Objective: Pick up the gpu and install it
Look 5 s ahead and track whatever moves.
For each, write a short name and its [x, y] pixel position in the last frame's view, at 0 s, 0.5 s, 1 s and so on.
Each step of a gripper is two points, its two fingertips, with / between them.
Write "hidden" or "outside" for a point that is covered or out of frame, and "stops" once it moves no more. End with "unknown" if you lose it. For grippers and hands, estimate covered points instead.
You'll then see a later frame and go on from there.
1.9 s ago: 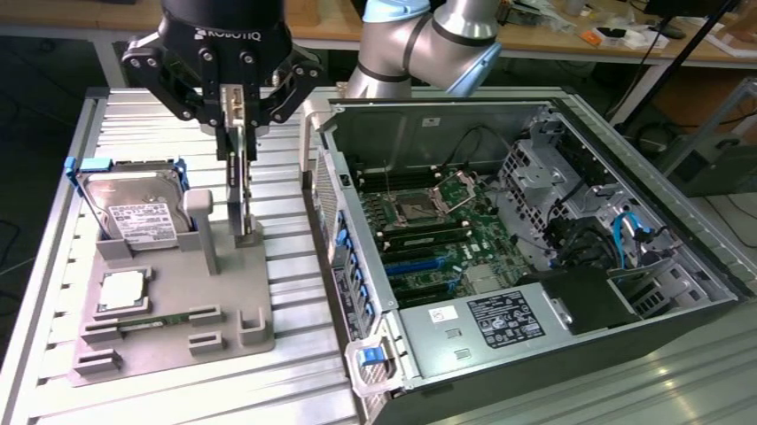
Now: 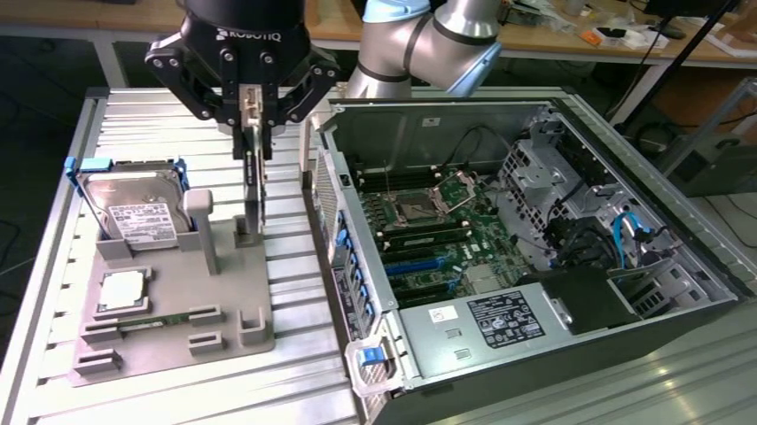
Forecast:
graphics card: [253, 162] [257, 161] [261, 161] [266, 161] [270, 161] [274, 160] [279, 160] [284, 159] [289, 159] [293, 159] [298, 159]
gripper: [263, 151]/[243, 151] [267, 151]/[247, 151] [271, 151]/[251, 151] [275, 151]/[255, 151] [279, 150]/[259, 150] [282, 150]/[263, 150] [286, 150]/[267, 150] [291, 150]/[272, 150] [295, 149]/[276, 149] [299, 149]/[280, 149] [303, 149]/[285, 149]

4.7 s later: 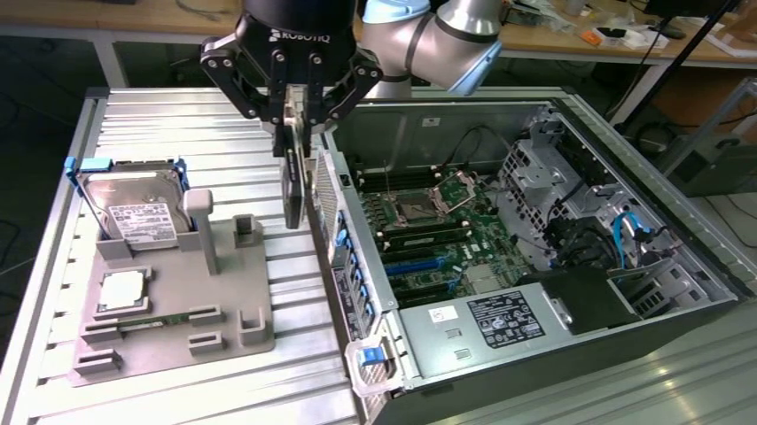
graphics card: [295, 159] [300, 159] [305, 158] [309, 158] [314, 158] [318, 158] [322, 158] [327, 157] [331, 157] [336, 157] [340, 157]
gripper: [301, 149]/[282, 149] [305, 149]/[286, 149] [310, 149]/[291, 149] [314, 148]/[296, 148] [319, 148]/[300, 148] [322, 148]/[304, 148] [326, 148]/[308, 148] [330, 148]/[312, 147] [334, 147]/[316, 147] [338, 147]/[321, 147] [344, 147]/[326, 147]

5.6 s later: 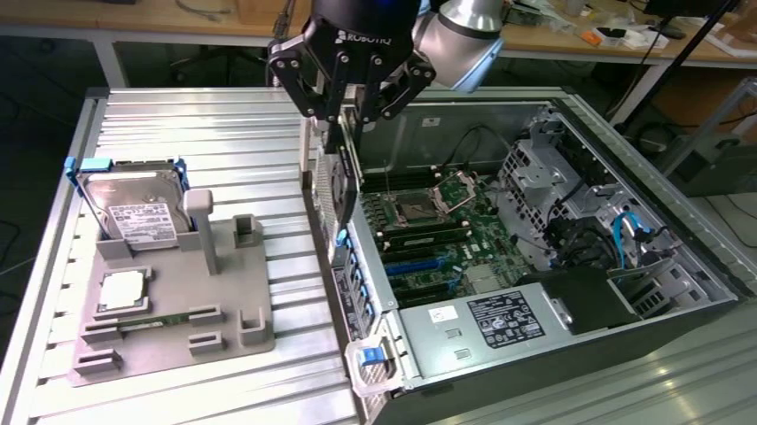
graphics card: [345, 157] [349, 157] [353, 156] [357, 156] [361, 156] [365, 156] [368, 156] [372, 155] [375, 155] [381, 154] [390, 154]
gripper: [349, 147]/[332, 146] [354, 146]/[336, 146] [357, 146]/[340, 146] [360, 146]/[343, 146] [365, 146]/[348, 145] [368, 145]/[351, 145] [372, 145]/[355, 145] [376, 145]/[359, 145] [380, 145]/[363, 145] [383, 145]/[366, 144] [386, 144]/[370, 144]

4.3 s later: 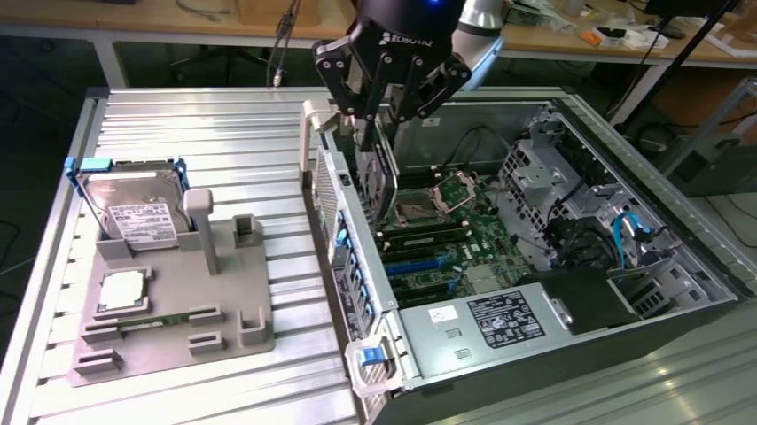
graphics card: [377, 155] [386, 154] [396, 154] [405, 153] [414, 152] [420, 152] [422, 152] stops
gripper: [382, 145]/[365, 144] [385, 144]/[368, 144] [393, 144]/[377, 144] [414, 143]/[398, 143] [420, 143]/[405, 142] [424, 142]/[409, 142] [426, 142]/[411, 142] stops

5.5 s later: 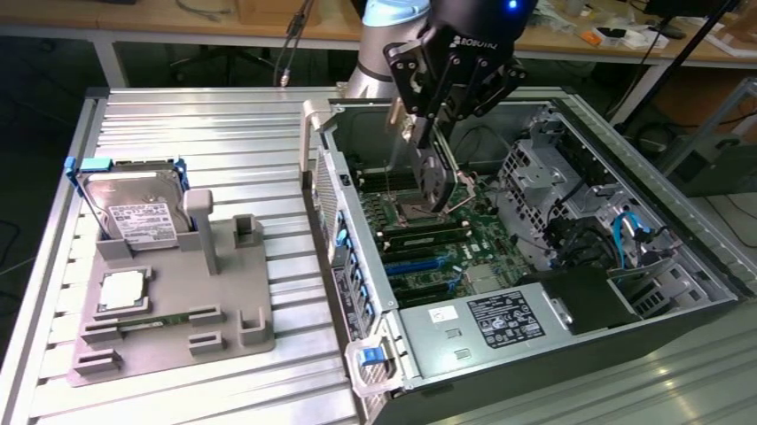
graphics card: [432, 151] [435, 151] [436, 151] [436, 151] [442, 151] [449, 150] [457, 149] [465, 149] [471, 148] [476, 147] [482, 147]
gripper: [436, 142]/[421, 142] [441, 142]/[426, 141] [442, 141]/[427, 141] [442, 141]/[427, 141] [446, 141]/[431, 141] [454, 141]/[439, 141] [462, 140]/[447, 140] [469, 140]/[455, 140] [476, 140]/[462, 139] [483, 139]/[469, 139] [490, 139]/[476, 139]

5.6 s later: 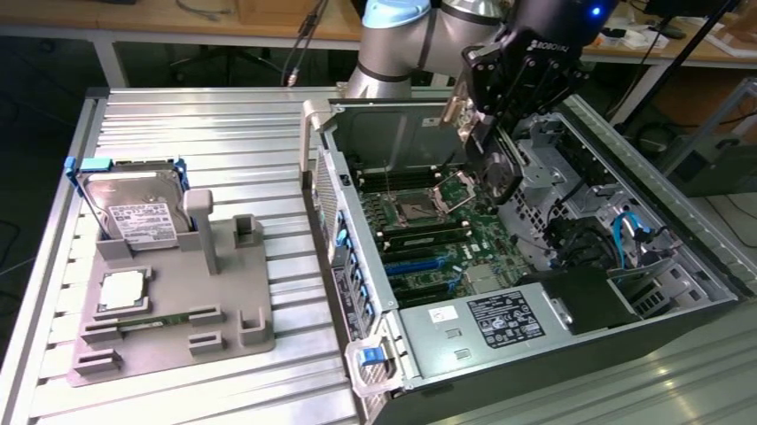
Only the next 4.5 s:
graphics card: [488, 146] [495, 146] [501, 145] [505, 144] [510, 143] [514, 143] stops
gripper: [496, 138]/[483, 138] [502, 138]/[488, 138] [507, 138]/[494, 138] [511, 138]/[498, 137] [517, 137]/[504, 137] [522, 137]/[510, 137] stops

